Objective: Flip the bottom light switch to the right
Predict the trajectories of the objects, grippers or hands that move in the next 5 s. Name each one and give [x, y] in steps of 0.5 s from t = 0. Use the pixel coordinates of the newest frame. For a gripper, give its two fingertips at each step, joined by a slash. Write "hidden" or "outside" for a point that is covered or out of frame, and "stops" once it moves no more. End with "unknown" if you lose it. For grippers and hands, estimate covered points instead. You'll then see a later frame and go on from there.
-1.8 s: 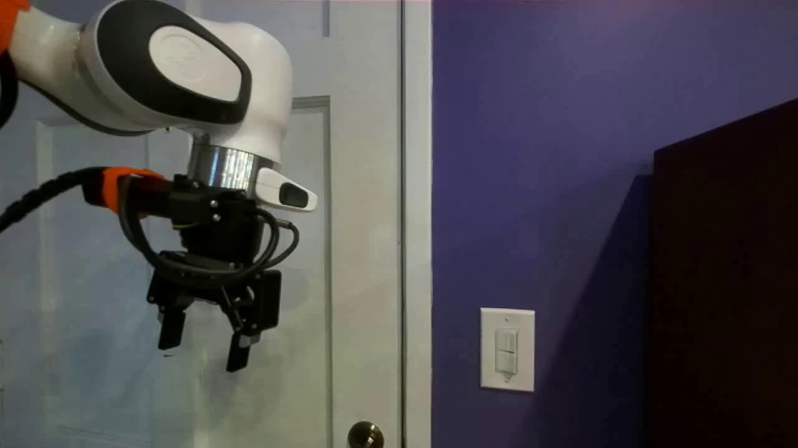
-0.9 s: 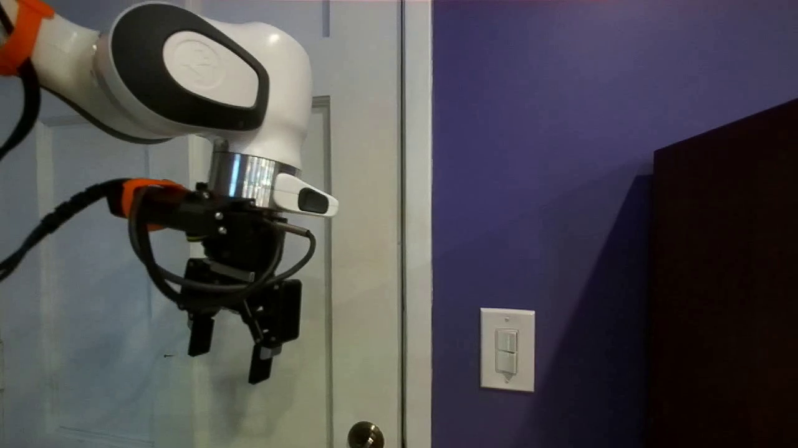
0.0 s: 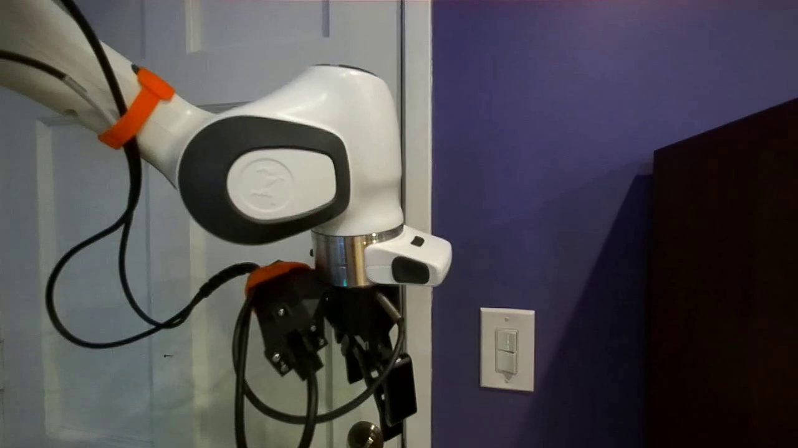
gripper: [391, 434]/[359, 383] [408, 443]/[389, 384] [438, 438]/[422, 376] [478, 445]/[472, 387] [486, 400]/[486, 379] [491, 371]/[491, 371] [495, 378]/[495, 378] [498, 381]/[497, 380] [498, 382]/[498, 381] [491, 373]/[491, 372] [501, 373]/[501, 372]

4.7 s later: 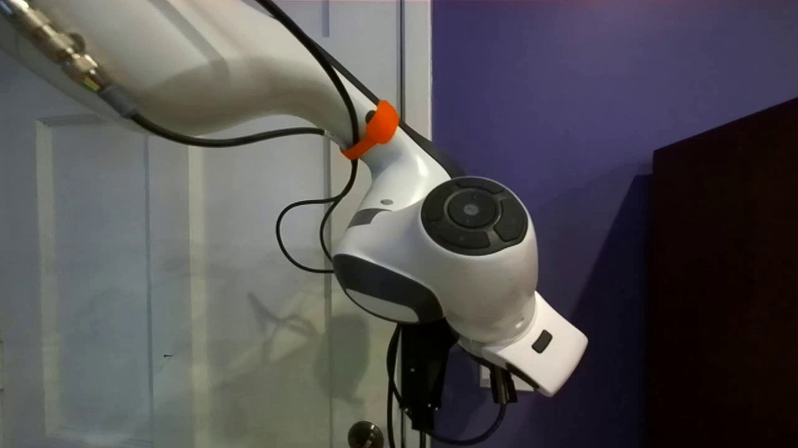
gripper: [496, 372]/[496, 371] [501, 373]/[501, 372] [502, 372]/[502, 372] [507, 374]/[506, 373] [512, 372]/[512, 371] [518, 368]/[518, 368] [526, 360]/[526, 360] [528, 363]/[528, 362] [537, 361]/[530, 346] [547, 373]/[523, 328] [559, 371]/[521, 314]

